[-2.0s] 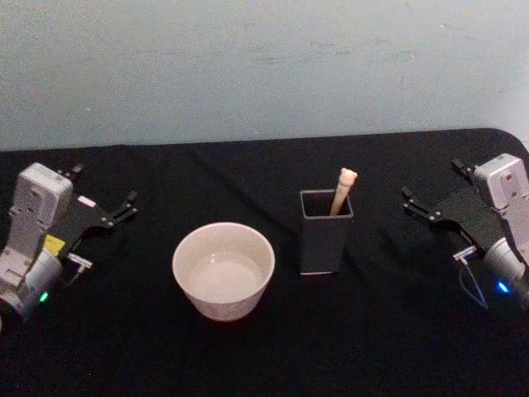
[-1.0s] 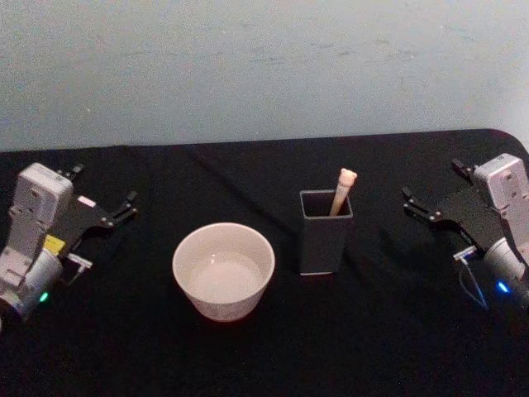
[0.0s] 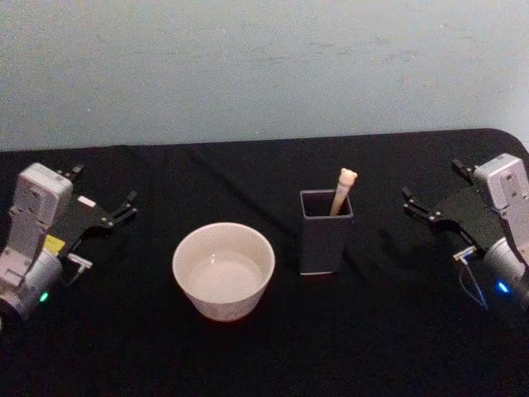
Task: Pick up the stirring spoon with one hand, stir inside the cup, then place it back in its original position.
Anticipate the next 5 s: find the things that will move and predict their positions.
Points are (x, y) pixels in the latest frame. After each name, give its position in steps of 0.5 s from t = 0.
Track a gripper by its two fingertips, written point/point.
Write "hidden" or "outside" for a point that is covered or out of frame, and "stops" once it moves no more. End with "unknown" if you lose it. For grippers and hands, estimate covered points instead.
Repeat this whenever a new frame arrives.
robot's right gripper: (409, 192)/(456, 165) (409, 192)/(456, 165) (405, 191)/(452, 164) (385, 189)/(427, 162) (347, 205)/(381, 174) (326, 194)/(357, 163) (319, 195)/(350, 165) (317, 194)/(349, 165) (318, 193)/(348, 166) (325, 186)/(341, 171) (331, 182)/(338, 176)

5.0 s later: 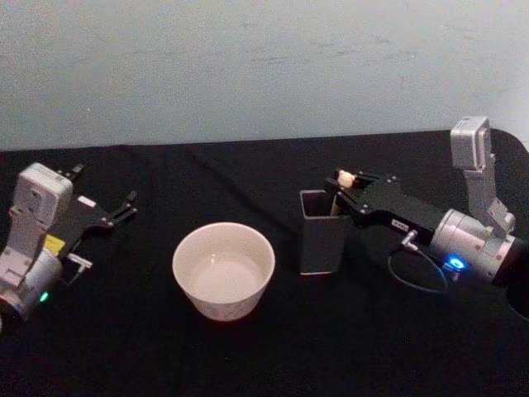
metal spoon with cream bear handle: (334, 213) (330, 205) (337, 161) (326, 141) (268, 174) (252, 194) (237, 215) (227, 232) (237, 233) (243, 245) (231, 253)
robot's right gripper: (331, 182)/(338, 176) (328, 173)/(335, 166) (340, 123)/(349, 116) (332, 102)/(341, 93) (265, 138)/(272, 129) (226, 179)/(232, 169) (212, 196)/(218, 185) (212, 203)/(218, 192) (220, 204)/(226, 194) (234, 214)/(240, 203) (219, 231)/(224, 220)

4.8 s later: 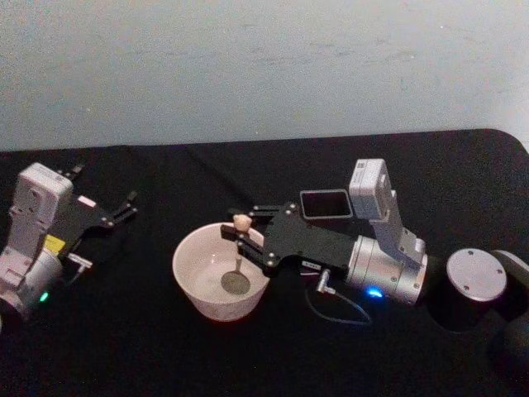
metal spoon with cream bear handle: (239, 255) (220, 251) (222, 232) (239, 235) (240, 247) (223, 251) (218, 236) (234, 231) (237, 247) (220, 253) (220, 238)
robot's right gripper: (226, 228)/(232, 216) (207, 223)/(212, 212) (208, 205)/(214, 195) (228, 202)/(234, 191) (233, 218)/(238, 207) (205, 227)/(211, 216) (202, 209)/(208, 198) (221, 201)/(227, 190) (228, 217)/(234, 206) (206, 228)/(211, 216) (199, 208)/(205, 197)

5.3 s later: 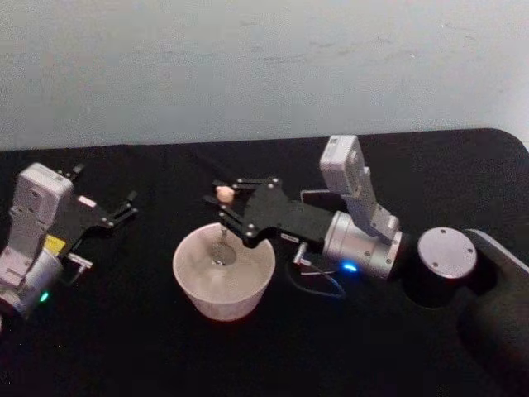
metal spoon with cream bear handle: (224, 227) (242, 236) (229, 239) (215, 242) (220, 232) (225, 226) (236, 200) (269, 159) (311, 143) (333, 155) (332, 179)
robot's right gripper: (211, 199)/(217, 188) (230, 208)/(236, 197) (217, 227)/(223, 216) (199, 217)/(204, 206) (208, 205)/(214, 194) (211, 201)/(217, 191) (225, 169)/(231, 158) (262, 123)/(270, 112) (308, 107)/(316, 97) (333, 122)/(340, 113) (325, 147)/(332, 138)

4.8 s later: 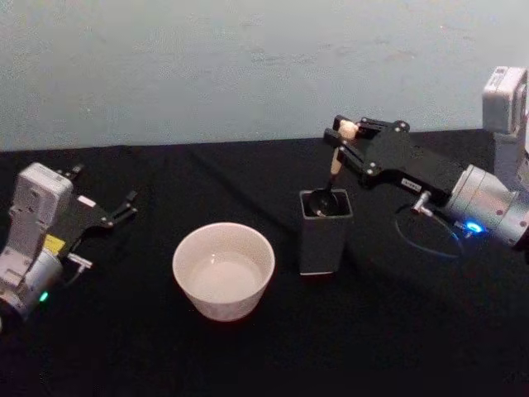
metal spoon with cream bear handle: (336, 168) (326, 197) (323, 210) (322, 216) (322, 218) (325, 215) (331, 214) stops
robot's right gripper: (330, 134)/(338, 125) (318, 164)/(325, 156) (314, 178)/(321, 171) (312, 187)/(319, 180) (313, 189)/(320, 181) (305, 194)/(323, 175) (300, 202)/(330, 169) (313, 155)/(349, 121) (366, 134)/(411, 112) (362, 183)/(403, 164) (360, 187)/(402, 167)

